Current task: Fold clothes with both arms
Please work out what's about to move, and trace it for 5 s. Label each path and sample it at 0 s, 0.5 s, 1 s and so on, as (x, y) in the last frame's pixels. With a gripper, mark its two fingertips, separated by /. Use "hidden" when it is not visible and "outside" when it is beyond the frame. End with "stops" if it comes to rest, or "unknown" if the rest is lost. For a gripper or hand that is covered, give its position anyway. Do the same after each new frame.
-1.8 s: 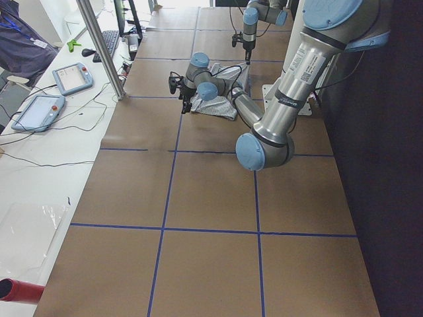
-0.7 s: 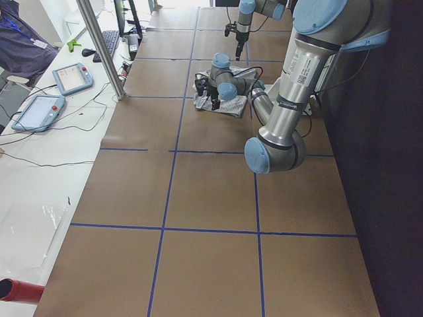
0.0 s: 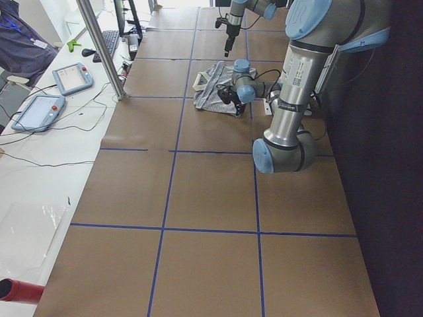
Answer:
striped shirt: (220, 90) (220, 90) (220, 90) (220, 90) (220, 90) (218, 91) (215, 93) (210, 96) (205, 98) (201, 100) (198, 102)
robot's left gripper: (237, 115)/(229, 105) (240, 116)/(232, 107) (239, 117)/(233, 110) (240, 117)/(235, 111) (239, 115)/(239, 114) (237, 115)/(237, 115) (220, 119)/(220, 119) (194, 118)/(194, 117) (174, 116)/(174, 115) (161, 112)/(161, 112) (156, 111)/(156, 111)

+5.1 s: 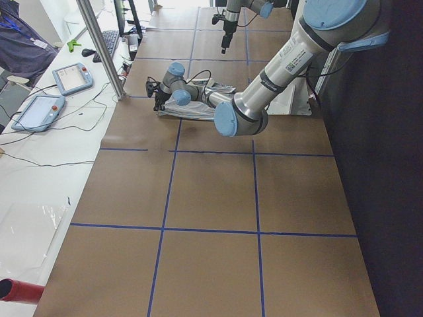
robot's left gripper: (156, 111)/(156, 111) (148, 114)/(148, 106) (155, 115)/(155, 103) (171, 104)/(171, 92) (178, 102)/(178, 89) (184, 110)/(184, 97) (189, 117)/(188, 104) stops
robot's right gripper: (224, 55)/(228, 49) (224, 55)/(228, 49) (226, 61)/(230, 54) (223, 72)/(227, 65) (222, 83)/(225, 74) (228, 90)/(229, 80) (231, 92)/(230, 81) (231, 94)/(229, 83) (230, 94)/(229, 83) (230, 93)/(228, 82) (229, 91)/(228, 80)

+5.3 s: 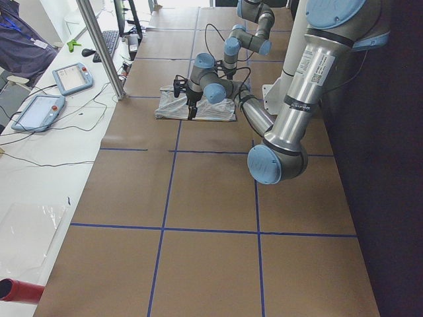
robot's right gripper: (230, 90)/(229, 79) (233, 94)/(231, 83) (233, 95)/(231, 84) (232, 93)/(230, 82) (230, 92)/(229, 81) (231, 87)/(229, 76) (230, 83)/(228, 72) (224, 81)/(222, 71) (214, 89)/(212, 80) stops

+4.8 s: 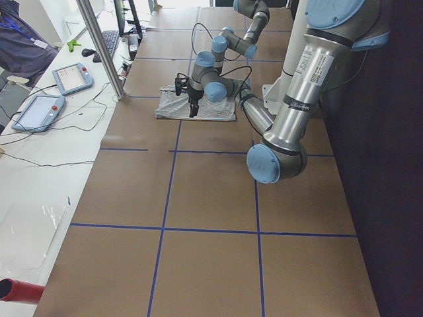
robot's right gripper: (216, 91)/(213, 81) (217, 91)/(215, 80) (216, 90)/(214, 79) (215, 88)/(214, 77) (214, 83)/(212, 72) (211, 79)/(209, 68) (207, 73)/(205, 62) (200, 71)/(199, 60) (191, 80)/(189, 70) (190, 88)/(188, 77) (194, 89)/(192, 79)

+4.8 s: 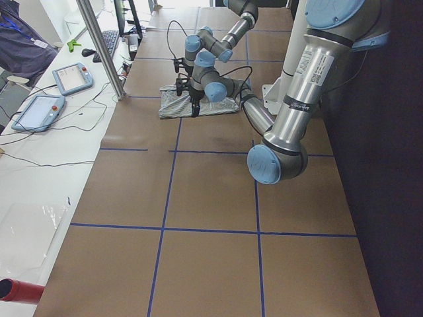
robot's left gripper: (193, 117)/(192, 104) (193, 117)/(192, 104) (193, 118)/(192, 104) (193, 118)/(192, 105) (193, 118)/(192, 104) (193, 116)/(192, 102) (194, 115)/(193, 101) (194, 112)/(193, 98) (194, 109)/(194, 94) stops
robot's right gripper: (192, 89)/(190, 78) (196, 89)/(194, 78) (194, 87)/(193, 76) (193, 85)/(192, 75) (192, 83)/(190, 72) (189, 72)/(187, 62) (185, 71)/(183, 61) (175, 81)/(172, 70) (171, 84)/(169, 73) stops

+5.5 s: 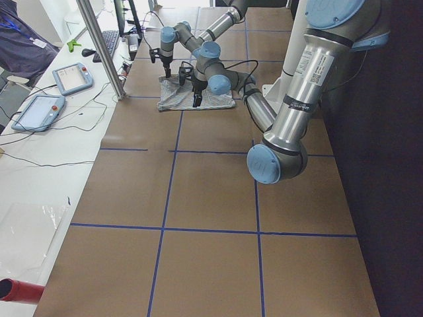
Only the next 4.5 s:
robot's left gripper: (194, 107)/(194, 93) (195, 106)/(194, 92) (207, 104)/(203, 90) (229, 100)/(222, 89) (223, 105)/(216, 96) (230, 107)/(224, 99) (232, 108)/(226, 100) (231, 109)/(225, 102) (229, 107)/(227, 105) (229, 105)/(229, 105)
robot's right gripper: (168, 79)/(166, 68) (165, 69)/(162, 59) (167, 66)/(165, 58) (183, 59)/(183, 53) (186, 60)/(187, 54) stops

